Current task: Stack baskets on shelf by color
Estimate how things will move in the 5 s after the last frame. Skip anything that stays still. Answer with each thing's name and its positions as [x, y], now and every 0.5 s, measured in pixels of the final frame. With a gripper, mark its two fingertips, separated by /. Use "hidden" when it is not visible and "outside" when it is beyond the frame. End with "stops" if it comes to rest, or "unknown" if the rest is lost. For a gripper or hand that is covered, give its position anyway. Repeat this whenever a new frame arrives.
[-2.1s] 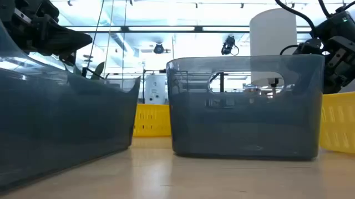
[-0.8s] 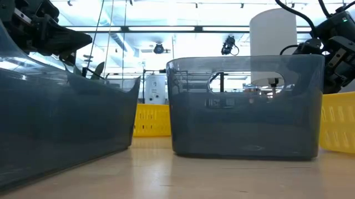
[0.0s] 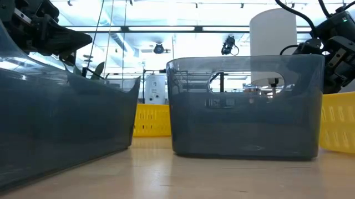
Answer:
robot's right gripper: [285, 100]/[284, 100] [279, 98]/[279, 99] [268, 30]/[267, 31] outside outside outside outside outside outside outside outside

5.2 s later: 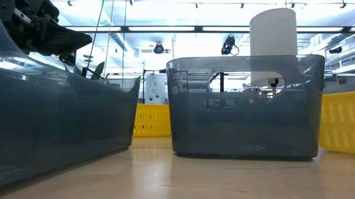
yellow slotted basket: hidden hidden hidden hidden [351, 12] [343, 38] [345, 65] [348, 88] [348, 108] [348, 116] [348, 116]
robot's right gripper: outside outside outside outside outside [351, 57]/[349, 57] [354, 79]/[352, 79] outside outside outside/[330, 63] outside/[318, 15]

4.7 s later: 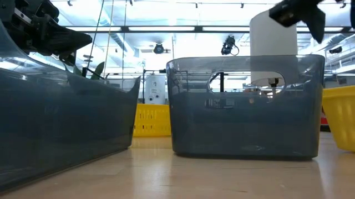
yellow slotted basket: hidden hidden hidden hidden hidden hidden hidden hidden hidden [180, 105] [205, 101]
robot's right gripper: outside/[321, 41] outside/[304, 9] [272, 43]/[251, 45] [258, 70]/[243, 68] [251, 93]/[237, 91] [247, 98]/[231, 95] [246, 113]/[233, 110] [244, 118]/[238, 117] [240, 116]/[238, 115] [229, 92]/[228, 92] [242, 78]/[241, 77]

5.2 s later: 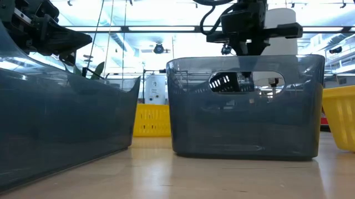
yellow slotted basket: [217, 98] [236, 101] [254, 104] [269, 107] hidden hidden hidden hidden hidden hidden hidden
robot's right gripper: [247, 77]/[246, 77] [277, 59]/[276, 59] [292, 69]/[291, 69] [283, 89]/[282, 89] [293, 97]/[286, 96] [296, 97]/[287, 95] [266, 65]/[260, 64] [224, 49]/[221, 50] [185, 35]/[183, 39] outside/[136, 7] [122, 20]/[127, 30]

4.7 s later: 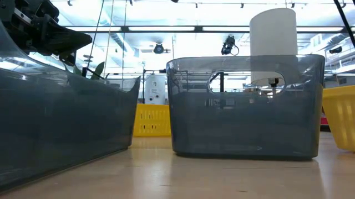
translucent grey bin: [58, 115] [58, 115] [58, 115] [60, 87] [62, 59] [64, 30] [124, 19] [181, 10] [220, 20] [227, 56] [223, 68]
translucent grey bin: [246, 107] [246, 107] [246, 107] [246, 107] [246, 107] [246, 107] [246, 107] [246, 107] [244, 107] [233, 107] [226, 107]
robot's right gripper: outside [111, 34]/[120, 45] [110, 79]/[121, 84] [118, 94]/[123, 95] [118, 93]/[119, 94] [119, 42]/[119, 43] [160, 22]/[160, 22] [201, 16]/[201, 17] [220, 28]/[220, 28] [225, 56]/[225, 57] [232, 62]/[232, 64]

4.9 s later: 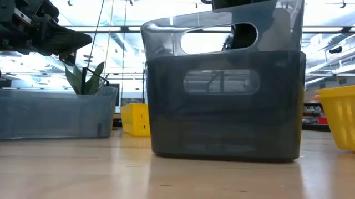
translucent grey bin: [223, 67] [224, 71] [226, 75] stops
translucent grey bin: [54, 114] [54, 114] [54, 114] [54, 114] [55, 114] [58, 114] [62, 109] [62, 104] [61, 102] [82, 63] [103, 24]
robot's right gripper: [230, 62]/[230, 63] [237, 52]/[237, 58] [187, 38]/[190, 48] [120, 47]/[130, 53] [105, 92]/[115, 93] [108, 95]/[111, 96] [105, 96]/[105, 96] [90, 91]/[91, 92] [101, 102]/[102, 103] [100, 86]/[101, 86] [117, 18]/[117, 18]

